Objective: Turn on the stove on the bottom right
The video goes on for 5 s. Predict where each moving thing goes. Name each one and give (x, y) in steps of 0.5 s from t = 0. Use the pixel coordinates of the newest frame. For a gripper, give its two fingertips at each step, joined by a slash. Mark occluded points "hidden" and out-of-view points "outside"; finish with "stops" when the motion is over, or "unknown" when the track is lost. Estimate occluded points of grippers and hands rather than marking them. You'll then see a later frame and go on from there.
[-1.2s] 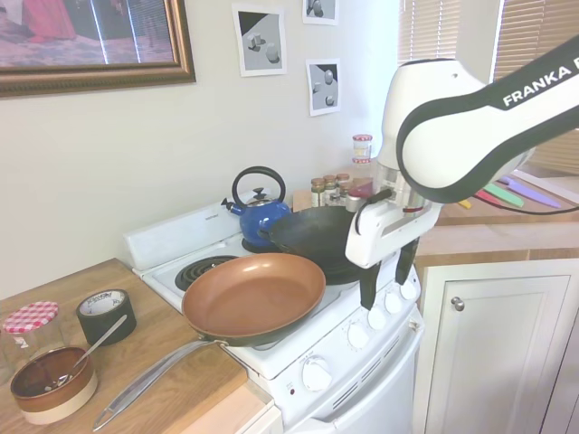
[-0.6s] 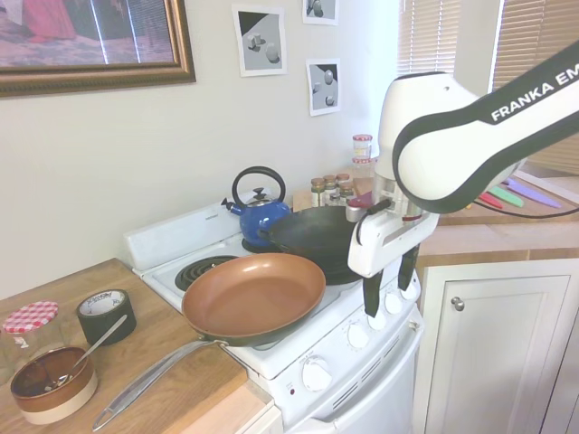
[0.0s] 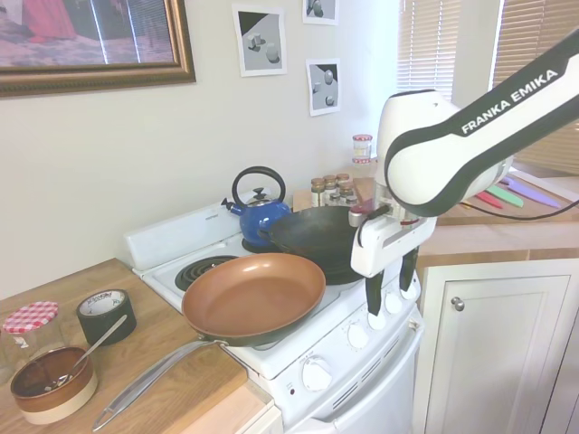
robot gripper: (375, 315)/(404, 290) (379, 306)/(406, 284) (387, 300)/(409, 283) (395, 297)/(411, 287) (402, 292)/(409, 288) (405, 286)/(410, 283) (408, 284)/(413, 281) (411, 285)/(415, 283) (413, 287)/(418, 284) (415, 284)/(420, 281) (415, 280)/(420, 277)

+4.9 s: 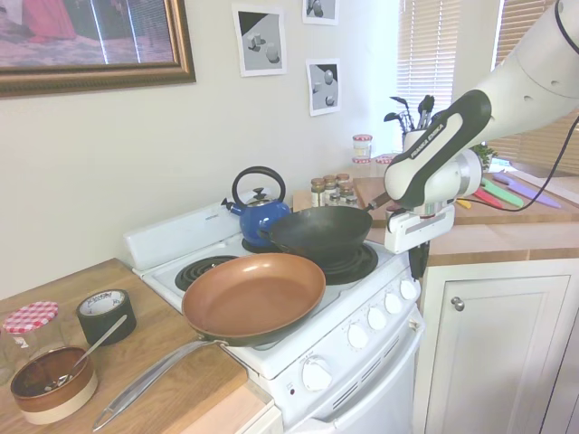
robot gripper: (416, 279)/(421, 277) (411, 281)/(415, 278) (407, 284)/(412, 281) (402, 291)/(408, 289) (402, 296)/(406, 294) (403, 299)/(408, 297) (406, 302)/(411, 300) (406, 301)/(411, 298) (412, 304)/(416, 301) (422, 301)/(426, 297) (423, 298)/(430, 291)

